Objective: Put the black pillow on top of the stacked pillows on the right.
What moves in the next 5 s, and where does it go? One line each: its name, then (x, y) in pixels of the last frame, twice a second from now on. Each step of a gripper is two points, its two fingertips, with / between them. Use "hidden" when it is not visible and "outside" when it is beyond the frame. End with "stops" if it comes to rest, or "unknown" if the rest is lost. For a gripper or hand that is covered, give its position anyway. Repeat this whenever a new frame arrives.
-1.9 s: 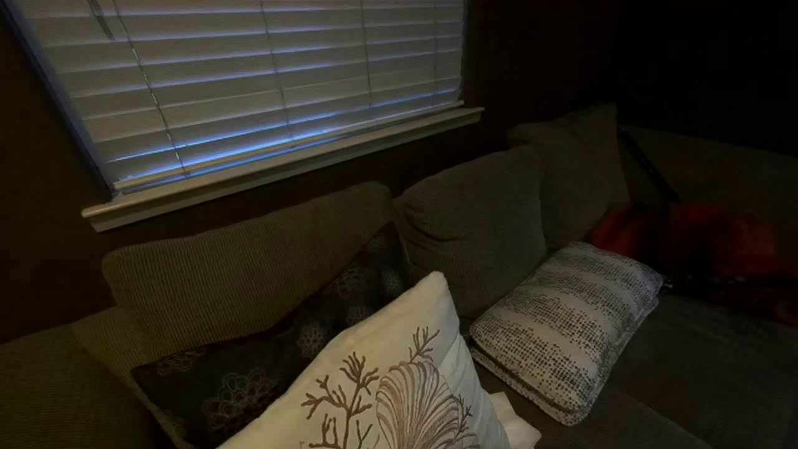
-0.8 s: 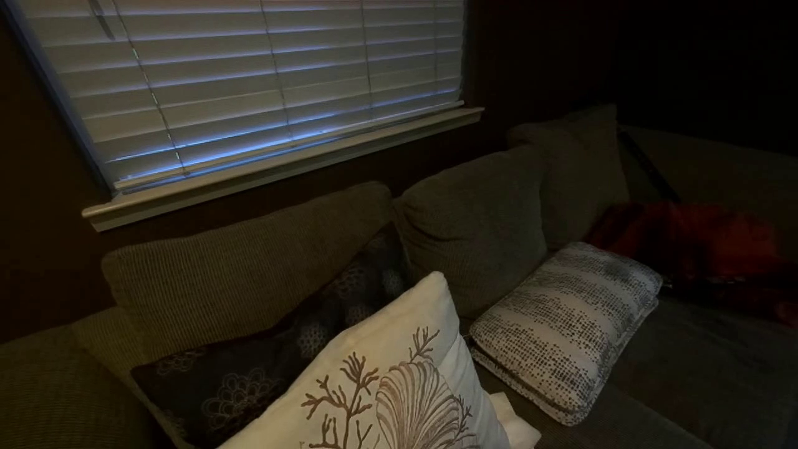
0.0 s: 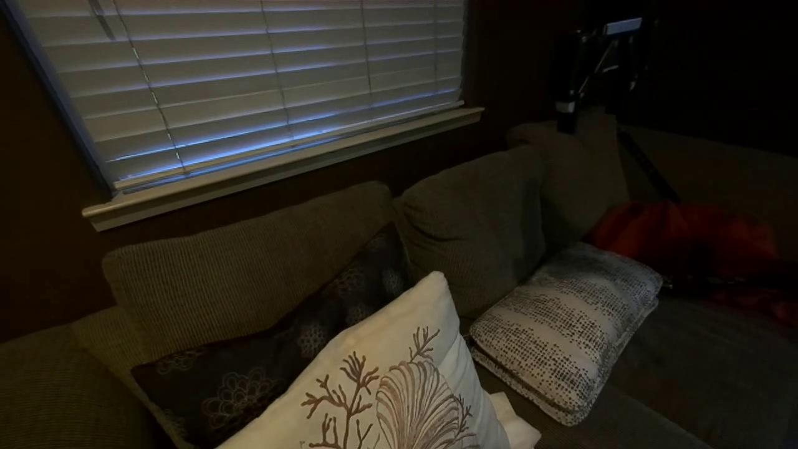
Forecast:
black robot gripper: (567, 132)/(615, 114) (540, 142)/(587, 122) (514, 151)/(560, 131) (446, 173)/(494, 159) (405, 199)/(455, 192) (399, 210)/(448, 204) (390, 221)/(438, 215) (371, 238)/(416, 232) (361, 252)/(407, 246) (355, 260)/(402, 251) (357, 262)/(395, 253)

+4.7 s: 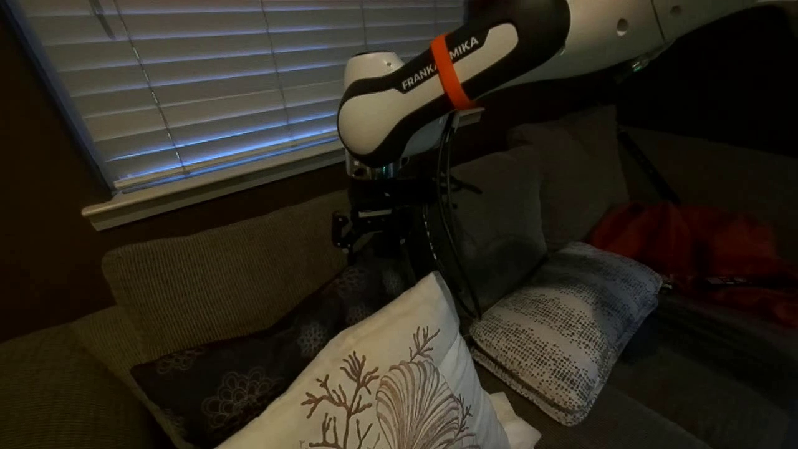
black floral pillow: (303, 357) (305, 354) (308, 352) (315, 342) (322, 331) (330, 320) (359, 297) (388, 273) (410, 258) (423, 253) (436, 248)
black robot gripper: (352, 263)/(399, 252) (362, 261)/(391, 254) (372, 259)/(383, 256) (377, 242)/(388, 238) (382, 224)/(393, 220) (388, 205)/(399, 201) (412, 178)/(423, 174) (436, 150)/(447, 146) (455, 134)/(466, 130) (466, 134)/(477, 130) (478, 135)/(488, 131)

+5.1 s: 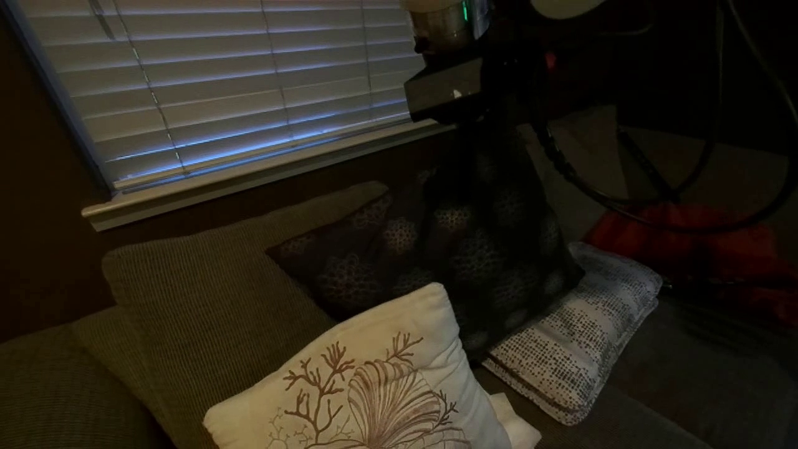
black floral pillow: (439, 247) (460, 233) (481, 220) (494, 216) (507, 212) (522, 204) (529, 203) (533, 208) (538, 210) (538, 214) (529, 217)
white pillow with coral and shell print: (368, 413) (360, 410) (353, 407) stops
black robot gripper: (481, 135)/(491, 131) (501, 117)/(511, 114) (520, 100)/(530, 97) (538, 93)/(548, 91) (556, 87)/(566, 85) (577, 75)/(587, 74) (585, 71)/(595, 70) (586, 88)/(596, 88) (582, 104)/(592, 104) (572, 117)/(582, 118) (559, 125)/(569, 126)

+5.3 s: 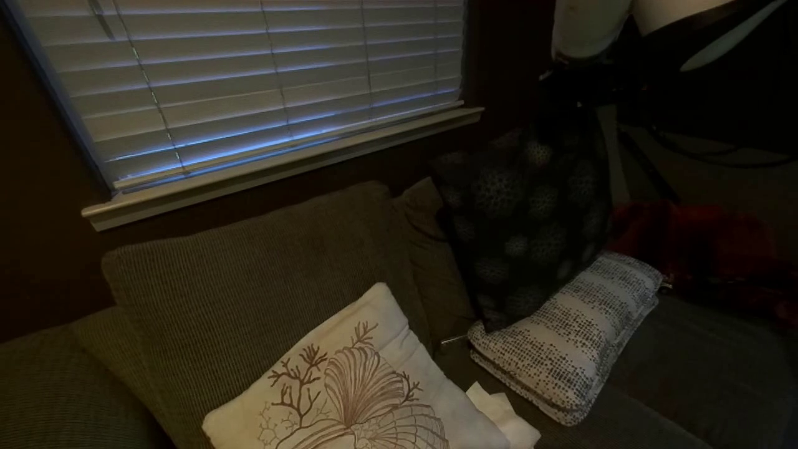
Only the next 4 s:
black robot gripper: (552, 128)/(562, 130) (543, 138)/(553, 139) (537, 144)/(547, 145) (530, 141)/(553, 147) (523, 138)/(561, 148) (535, 122)/(575, 133) (550, 104)/(590, 116) (570, 91)/(611, 102) (577, 88)/(618, 99)

